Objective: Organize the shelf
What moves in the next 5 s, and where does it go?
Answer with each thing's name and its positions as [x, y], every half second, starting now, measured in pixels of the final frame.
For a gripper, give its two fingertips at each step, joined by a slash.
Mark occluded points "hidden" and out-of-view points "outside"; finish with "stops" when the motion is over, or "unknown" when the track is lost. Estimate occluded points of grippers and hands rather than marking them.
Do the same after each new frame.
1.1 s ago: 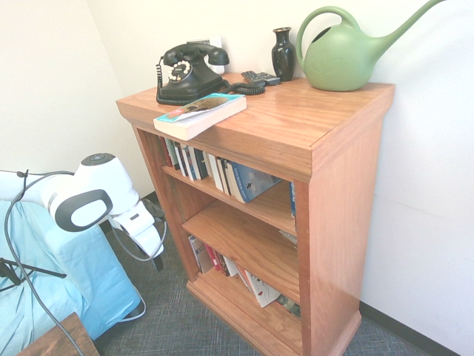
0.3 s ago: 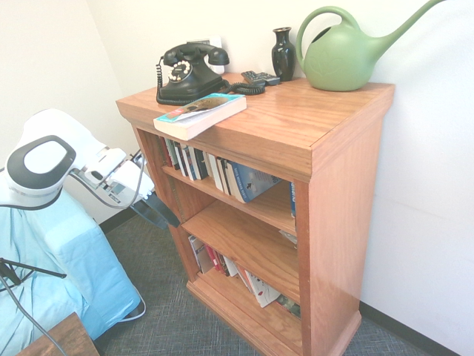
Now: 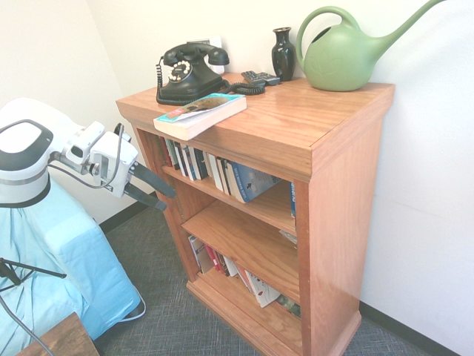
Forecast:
turquoise paperback book: [201, 115] [201, 115] [201, 115] [201, 115] [201, 114] [201, 114] [194, 116] [176, 123] [173, 159] [173, 203] [190, 221]
gripper: [170, 186]/[164, 200] [154, 129]/[163, 160] [163, 115]/[168, 144] [185, 107]/[187, 136] [187, 106]/[189, 134] [191, 108]/[191, 125] [192, 113]/[192, 119] [170, 121]/[170, 126] [140, 150]/[139, 152] [156, 203]/[154, 203] [186, 225]/[183, 225]

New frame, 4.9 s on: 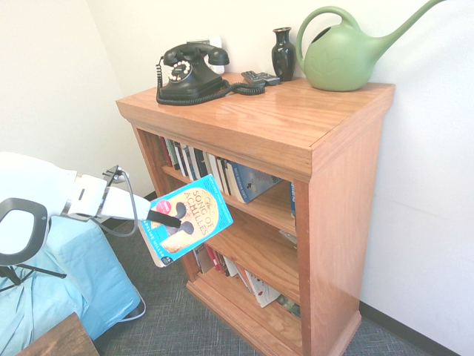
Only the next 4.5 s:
turquoise paperback book: [185, 220] [207, 224] [221, 213] [230, 208] [238, 202] [246, 196] [251, 190] [254, 185] [253, 188] [253, 190]
gripper: [179, 224]/[176, 223] [201, 227]/[198, 226] [215, 216]/[211, 215] [227, 217]/[223, 217] [230, 204]/[226, 203] [238, 200]/[235, 199] [245, 189]/[241, 189] [247, 186]/[244, 186] [248, 186]/[242, 186] [240, 184]/[226, 182]

